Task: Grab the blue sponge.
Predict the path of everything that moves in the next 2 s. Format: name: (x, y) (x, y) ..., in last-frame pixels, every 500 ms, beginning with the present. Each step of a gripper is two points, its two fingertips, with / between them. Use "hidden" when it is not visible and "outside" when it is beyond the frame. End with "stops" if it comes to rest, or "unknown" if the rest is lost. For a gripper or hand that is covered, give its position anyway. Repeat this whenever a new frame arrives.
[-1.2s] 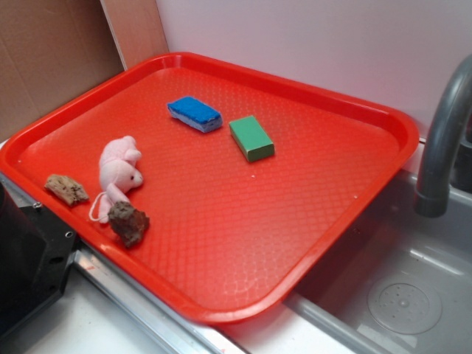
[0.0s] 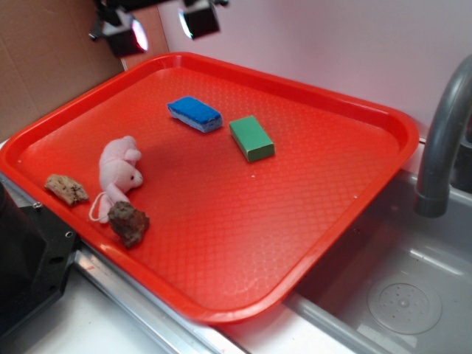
blue sponge: (195, 114) (195, 114) (195, 114) (200, 118) (176, 80)
green block: (251, 138) (251, 138) (251, 138) (251, 138) (257, 153)
robot's right gripper: (145, 55)/(201, 37) (178, 93)/(223, 77) (163, 121)/(208, 108) (171, 120)/(205, 116) (165, 87)/(200, 86)

